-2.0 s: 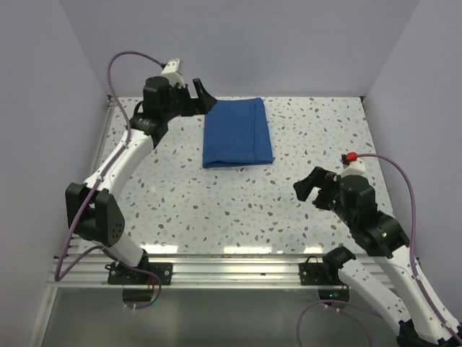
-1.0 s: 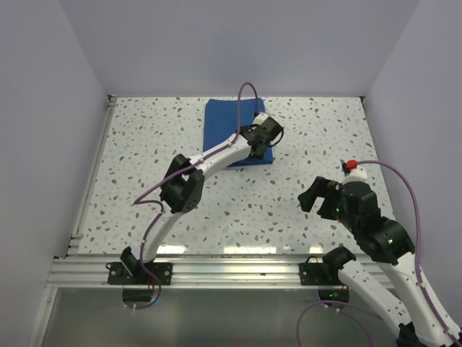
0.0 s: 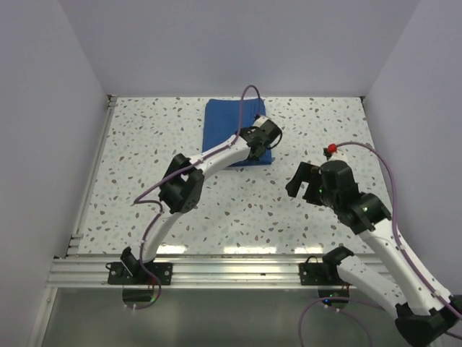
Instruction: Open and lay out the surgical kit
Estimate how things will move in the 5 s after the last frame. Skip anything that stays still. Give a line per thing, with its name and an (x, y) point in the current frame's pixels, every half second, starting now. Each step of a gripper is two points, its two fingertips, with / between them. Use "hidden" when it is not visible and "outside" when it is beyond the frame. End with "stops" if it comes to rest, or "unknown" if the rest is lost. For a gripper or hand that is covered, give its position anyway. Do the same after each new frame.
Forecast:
blue surgical drape: (236, 134) (202, 136) (196, 137) (196, 137) (200, 136) (211, 135) (228, 137) (232, 137) stops
robot's left gripper: (243, 153)/(243, 153) (139, 135)/(145, 133) (135, 177)/(156, 169) (136, 183)/(157, 173) (140, 180)/(154, 174) (145, 174)/(152, 171) (141, 180)/(157, 173) (147, 186)/(164, 180) (150, 193)/(167, 189) (148, 197)/(164, 192) (146, 190)/(163, 185)
robot's right gripper: (287, 186)/(311, 193) (241, 140)/(265, 144) (191, 145)/(214, 146) (190, 155)/(211, 152) (209, 151)/(210, 151) (299, 131)/(299, 131) (319, 153)/(342, 158) (276, 107)/(295, 116) (265, 105)/(281, 114) (271, 106)/(278, 109) (275, 114)/(276, 114)

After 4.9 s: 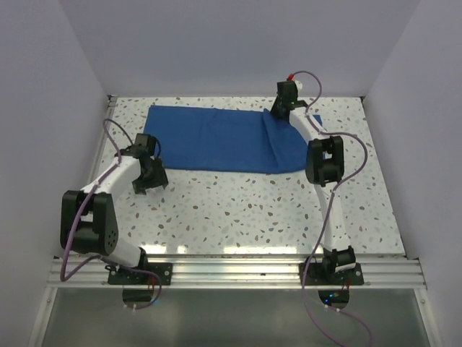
blue surgical drape: (232, 140) (230, 140) (230, 191) (232, 199) (234, 200) (235, 200) (235, 200) (229, 187) (220, 175) stops
steel instrument tray: hidden hidden (239, 160) (239, 163) (239, 164) (239, 164) (239, 164) (237, 155) (224, 141) stops
thin steel tweezers: hidden hidden (261, 163) (263, 166) (263, 166) (263, 166) (263, 166) (260, 155) (244, 140) stops
broad steel tweezers: hidden hidden (258, 163) (260, 166) (260, 166) (260, 166) (260, 166) (257, 156) (242, 142) stops
thin steel tweezers: hidden hidden (257, 163) (258, 166) (258, 166) (258, 166) (258, 166) (256, 156) (240, 142) stops
steel scalpel handle: hidden hidden (240, 162) (241, 165) (241, 166) (241, 166) (241, 166) (239, 156) (225, 142) stops
steel ring-handled scissors: hidden hidden (220, 161) (224, 167) (224, 168) (224, 168) (224, 168) (222, 159) (212, 146) stops
robot's left gripper: (147, 193)/(163, 187) (144, 176)/(161, 170) (138, 190)/(153, 180) (138, 208)/(154, 196) (143, 172)/(161, 163) (145, 150)/(160, 143) (154, 143)/(160, 140) (156, 134)/(156, 134) (132, 127)/(138, 122) (133, 144)/(143, 137) (158, 156)/(158, 156)
robot's right gripper: (275, 114)/(275, 114) (258, 119)/(258, 119) (290, 224)/(311, 227) (302, 216)/(328, 223) (297, 179)/(322, 186) (324, 162)/(345, 174) (320, 163)/(338, 174) (309, 148)/(309, 148) (298, 126)/(308, 135) (293, 126)/(307, 138) (263, 120)/(276, 128)

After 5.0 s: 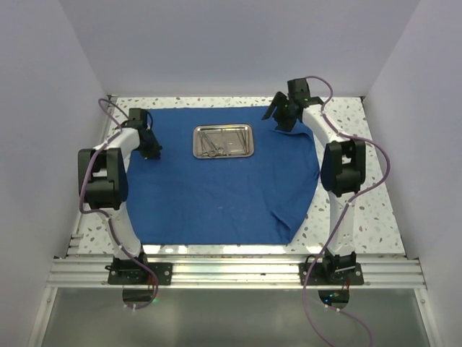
robot's left gripper: (159, 157)/(159, 157) (155, 155)/(155, 155) (154, 166)/(154, 166) (153, 168)/(153, 168) (154, 172)/(154, 172) (157, 171)/(157, 171) (163, 182)/(163, 182) (163, 182)/(163, 182) (162, 183)/(162, 183) (144, 183)/(157, 176) (142, 171)/(154, 164)
robot's right gripper: (263, 119)/(276, 128) (266, 129)/(279, 137) (271, 121)/(285, 130) (300, 108)/(314, 119) (294, 91)/(310, 104) (271, 137)/(271, 137) (267, 202)/(267, 202) (286, 223)/(286, 223) (312, 207)/(336, 218) (267, 156)/(289, 161) (247, 126)/(247, 126)

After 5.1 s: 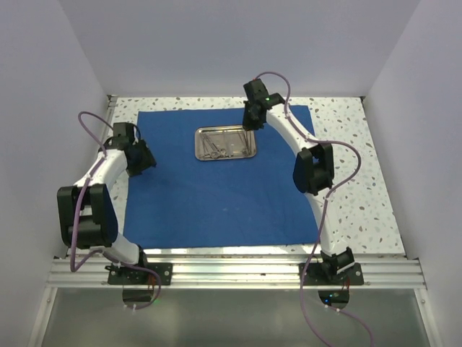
thin steel tweezers: (246, 141) (246, 141) (246, 141) (246, 141) (249, 142) (254, 146) (285, 190) (293, 214) (286, 213) stops
robot's left gripper: (142, 172)/(154, 166) (142, 176)/(154, 170) (143, 178)/(154, 173) (144, 179)/(154, 174) (144, 179)/(154, 175) (142, 176)/(154, 171) (146, 175)/(166, 164) (156, 168)/(174, 157) (148, 163)/(165, 153) (144, 164)/(162, 155) (140, 170)/(159, 161)
robot's right gripper: (246, 129)/(247, 129) (247, 132)/(251, 132) (249, 136)/(253, 137) (252, 137)/(254, 137) (248, 140)/(249, 140) (253, 142)/(253, 142) (288, 176)/(288, 176) (288, 208)/(309, 209) (270, 150)/(291, 152) (248, 135)/(251, 135) (241, 131)/(244, 131)

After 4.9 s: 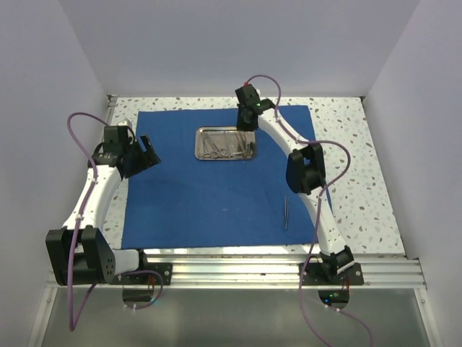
broad steel tweezers: (243, 144) (244, 144) (247, 144) (262, 157) (292, 202) (292, 210) stops
thin steel tweezers: (240, 143) (240, 143) (240, 143) (240, 143) (240, 143) (240, 143) (240, 143) (240, 143) (240, 144) (247, 151) (275, 185)
robot's left gripper: (141, 170)/(159, 161) (140, 169)/(158, 160) (140, 170)/(158, 162) (138, 167)/(158, 158) (130, 155)/(153, 146) (129, 152)/(152, 143) (139, 146)/(160, 139) (140, 147)/(160, 141) (141, 151)/(160, 146) (141, 151)/(161, 146) (155, 150)/(175, 147)
robot's right gripper: (241, 130)/(244, 130) (244, 133)/(246, 134) (246, 134)/(246, 134) (266, 138)/(266, 138) (294, 195)/(294, 195) (285, 195)/(304, 195) (252, 128)/(267, 129) (238, 130)/(250, 131) (237, 139)/(243, 139) (243, 140)/(243, 140) (275, 165)/(275, 165)

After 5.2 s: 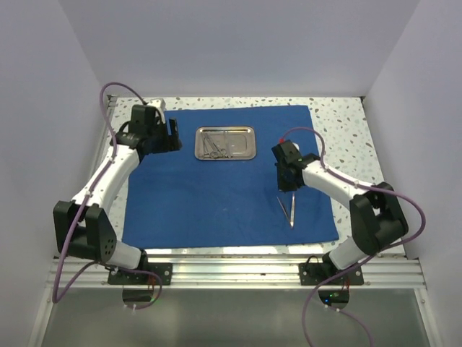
thin steel tweezers: (285, 197) (285, 207) stops
steel scalpel handle: (227, 144) (227, 144) (227, 144) (227, 144) (227, 144) (227, 144) (227, 144) (226, 145) (225, 141) (224, 134) (227, 134)
robot's left gripper: (163, 147)/(181, 145) (187, 148)/(202, 147) (204, 131)/(213, 130) (227, 136)/(234, 135) (231, 131)/(239, 130) (223, 125)/(231, 123) (221, 131)/(228, 130) (224, 132)/(225, 132) (224, 132)/(224, 132) (224, 117)/(224, 117) (228, 120)/(228, 120)
robot's right gripper: (285, 189)/(285, 189) (286, 185)/(303, 187) (291, 180)/(309, 182) (297, 193)/(314, 194) (302, 199)/(320, 199) (299, 197)/(317, 196) (299, 196)/(317, 195) (300, 195)/(318, 195) (301, 195)/(318, 195) (301, 196)/(319, 197) (300, 187)/(318, 188)

